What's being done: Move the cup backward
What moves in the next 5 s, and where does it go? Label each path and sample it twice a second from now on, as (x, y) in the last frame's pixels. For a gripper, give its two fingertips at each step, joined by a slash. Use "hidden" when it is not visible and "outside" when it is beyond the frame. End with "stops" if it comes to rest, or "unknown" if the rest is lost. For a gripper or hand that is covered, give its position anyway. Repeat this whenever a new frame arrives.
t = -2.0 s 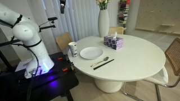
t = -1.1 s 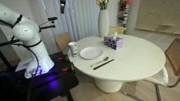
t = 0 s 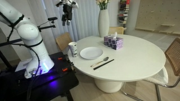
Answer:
gripper: (68, 25)/(64, 26) (66, 33)/(62, 32) (67, 35)/(62, 35) (71, 36)/(66, 35) (73, 38)/(68, 38) (73, 40)/(69, 39) (73, 42)/(69, 41) (73, 45)/(69, 44) (72, 46)/(70, 46) (71, 46)/(71, 46) (72, 45)/(72, 45)

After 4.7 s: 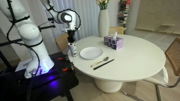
patterned paper cup: (73, 50) (73, 44) (74, 39) (77, 35) (81, 35) (84, 35) (85, 37) (85, 38) (85, 40) stops
gripper: (71, 46)/(71, 46) (71, 42)/(71, 42) (71, 36)/(71, 36) (74, 32)/(74, 32) (79, 31)/(79, 31) (82, 32)/(82, 32) (84, 34)/(84, 34) (83, 36)/(83, 36) (83, 37)/(83, 37) (83, 39)/(83, 39) (84, 39)/(82, 39)

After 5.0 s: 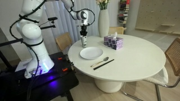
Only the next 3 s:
gripper: (84, 39)/(82, 39) (85, 38)/(82, 38) (86, 38)/(82, 37) (85, 34)/(81, 34) (83, 24)/(79, 25) (82, 19)/(79, 20) (79, 17)/(77, 19)

